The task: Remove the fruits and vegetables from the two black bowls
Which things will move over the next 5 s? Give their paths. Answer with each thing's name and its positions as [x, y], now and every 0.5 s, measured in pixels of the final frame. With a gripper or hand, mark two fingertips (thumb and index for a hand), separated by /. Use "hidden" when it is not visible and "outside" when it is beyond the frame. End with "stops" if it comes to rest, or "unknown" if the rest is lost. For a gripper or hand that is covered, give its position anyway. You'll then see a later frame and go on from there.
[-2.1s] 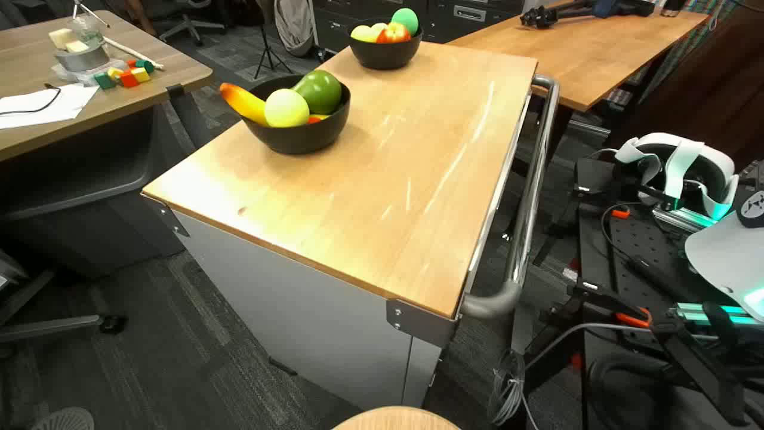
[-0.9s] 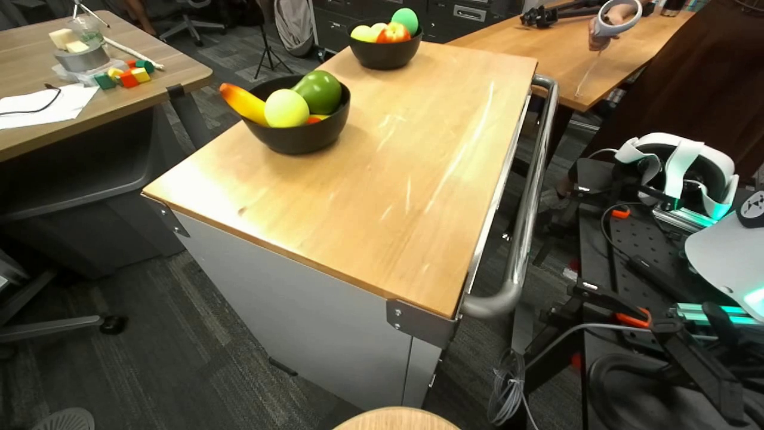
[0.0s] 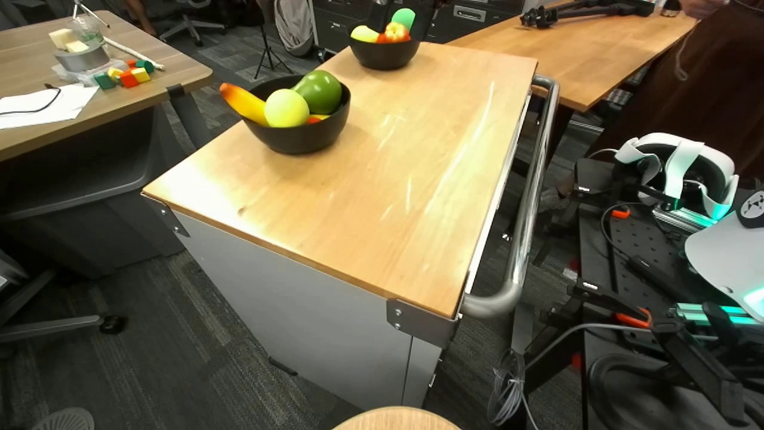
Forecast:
round yellow fruit: [286, 110] [286, 110] [286, 110] [286, 110] [287, 110] [287, 109] [289, 108] [335, 128] [380, 148] [405, 158] [405, 158]
white VR controller: hidden [689, 31] [692, 39] [696, 48] [700, 53] [697, 56] hidden hidden hidden hidden hidden
human hand: [707, 5]/[694, 16] [683, 31]/[667, 53] [687, 40]/[672, 63] [692, 49]/[679, 71] [699, 53]/[687, 76] [695, 56]/[683, 79] outside outside outside outside outside
gripper: [414, 40]/[378, 34] [348, 14]/[302, 8] [304, 50]/[249, 45] [300, 74]/[244, 70] [309, 96]/[254, 96] [304, 113]/[267, 114] [294, 101]/[263, 103] [344, 111]/[316, 119] [400, 148]/[381, 160] [411, 134]/[383, 155] [364, 38]/[338, 58]

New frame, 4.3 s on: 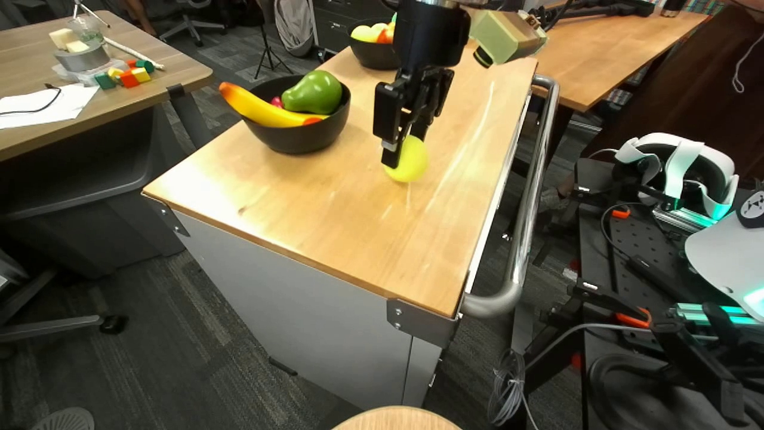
human hand: outside outside outside [678, 2]/[665, 13] outside outside [674, 3]/[659, 16] outside [657, 2]/[643, 16] outside outside
gripper: [412, 150]/[391, 166] [391, 90]/[366, 114] [357, 17]/[325, 31] [360, 7]/[343, 27] [412, 15]/[403, 44] outside outside outside outside/[415, 8] outside/[368, 20] [333, 17]/[363, 40]

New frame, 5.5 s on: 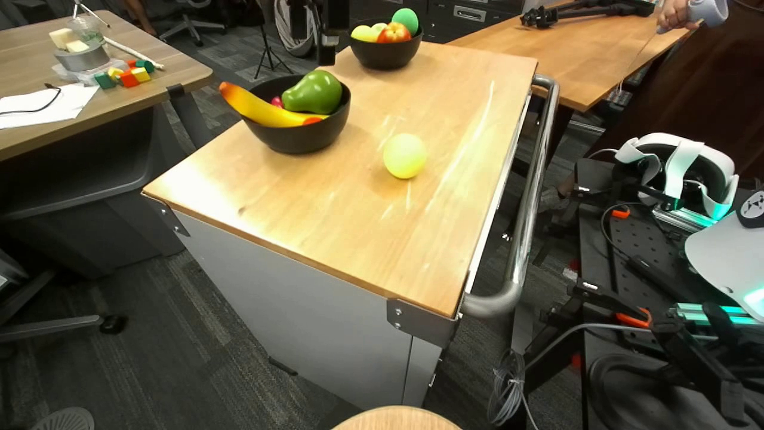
green pear: [314, 93] [314, 93] [314, 94] [310, 88] [319, 60] [378, 51] [393, 81] [408, 110] stops
white VR controller: [702, 10] [707, 21] [710, 24] hidden hidden hidden hidden hidden hidden [682, 17] [689, 23]
human hand: [689, 7]/[676, 25] [696, 14]/[688, 38] [701, 15]/[696, 42] outside outside outside outside outside outside [668, 14]/[671, 36] [674, 19]/[678, 42]
gripper: [300, 40]/[326, 65] [293, 64]/[314, 88] [301, 88]/[320, 110] [303, 97]/[316, 113] [298, 55]/[315, 70] [375, 68]/[396, 79] [406, 98]/[422, 111] [393, 88]/[416, 105] [338, 10]/[366, 28] [328, 62]/[336, 70] [313, 88]/[319, 97]

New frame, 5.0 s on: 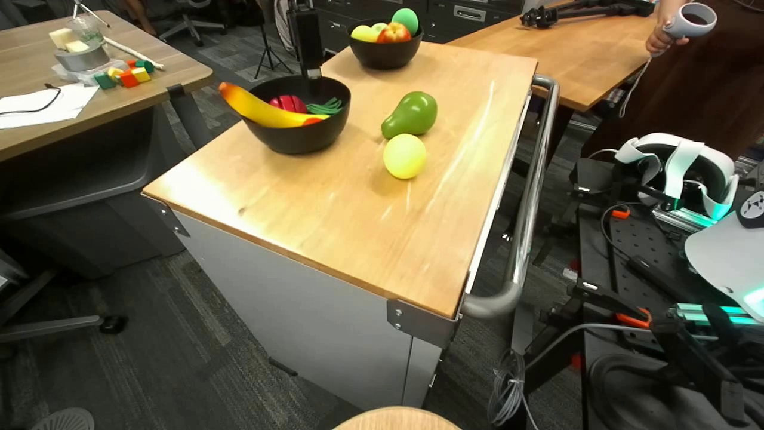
yellow banana: [270, 111] [270, 111] [269, 113] [266, 116] [263, 120] [264, 122] [275, 125] [278, 123] [284, 123] stops
red radish with green leaves: [300, 109] [300, 109] [300, 109] [300, 111] [299, 115] [301, 117] [312, 119] stops
red strawberry: [313, 124] [313, 124] [314, 124] [314, 126] [312, 130] [317, 130] [333, 130] [343, 126] [326, 135] stops
black bowl: [296, 115] [296, 115] [296, 116] [296, 118] [295, 122] [296, 124] [308, 125] stops
white VR controller: [689, 23] [693, 37] [700, 40] [695, 30] [698, 31] [709, 36] [716, 40] [720, 19] hidden hidden hidden
human hand: [674, 19]/[678, 42] [680, 34]/[683, 56] [685, 39]/[689, 60] [678, 30]/[685, 51] [680, 31]/[687, 51] [695, 36]/[691, 58] [704, 39]/[692, 62] [702, 17]/[702, 40] outside outside outside
gripper: [313, 88]/[319, 97] [306, 107]/[310, 117] [305, 115]/[307, 124] [307, 118]/[308, 127] [300, 122]/[300, 129] [307, 126]/[304, 133] [326, 131]/[321, 140] [333, 133]/[330, 140] [319, 113]/[320, 115] [287, 84]/[302, 98] [273, 98]/[308, 120]

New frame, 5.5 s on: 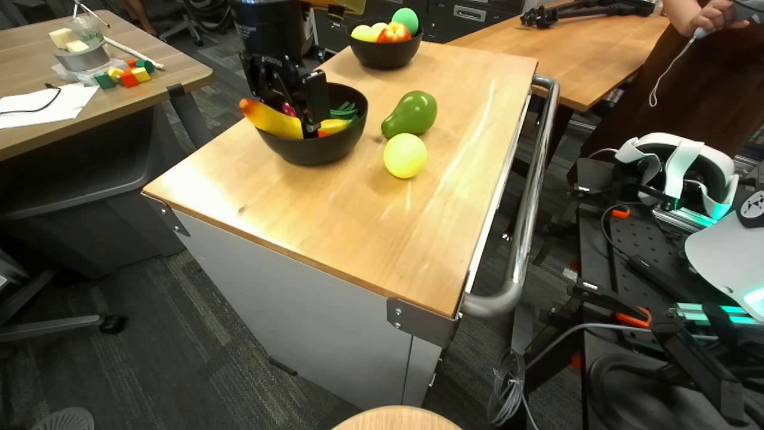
yellow banana: [291, 123] [297, 115] [294, 37] hidden [419, 44] [410, 78] [406, 95] stops
white VR controller: [738, 11] hidden hidden hidden [751, 14] [747, 19] hidden hidden hidden [705, 28] [715, 34]
human hand: [726, 7]/[729, 26] [713, 0]/[704, 8] outside outside [737, 7]/[725, 23] [734, 11]/[721, 30] outside outside outside [693, 18]/[691, 47] [702, 26]/[701, 53]
gripper: [281, 128]/[313, 144] [291, 130]/[307, 138] [275, 49]/[292, 61] outside [408, 35]/[413, 45] [398, 80]/[403, 90] [389, 50]/[399, 74] outside [299, 38]/[318, 59] [291, 81]/[307, 102] [295, 103]/[311, 124]

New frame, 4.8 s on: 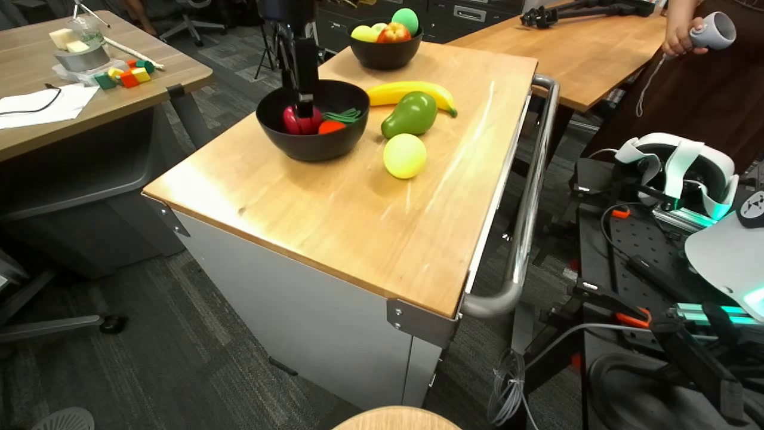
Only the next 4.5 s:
red radish with green leaves: [315, 118] [314, 117] [315, 117] [308, 25] [332, 26] [364, 53] [371, 71] [370, 75] [369, 80] [369, 82]
white VR controller: [712, 32] [720, 36] hidden hidden hidden [691, 31] [693, 33] [697, 30] hidden [683, 17]
human hand: [700, 23]/[698, 51] [706, 29]/[706, 56] outside outside outside [677, 26]/[673, 47] [678, 28]/[673, 48] [680, 26]/[673, 45] outside [677, 18]/[671, 39]
gripper: [291, 97]/[307, 118] [299, 108]/[315, 129] [308, 119]/[318, 132] [294, 32]/[307, 44] outside [362, 47]/[370, 54] [362, 69]/[370, 78] [359, 64]/[368, 79] [304, 17]/[319, 33] [289, 20]/[305, 39]

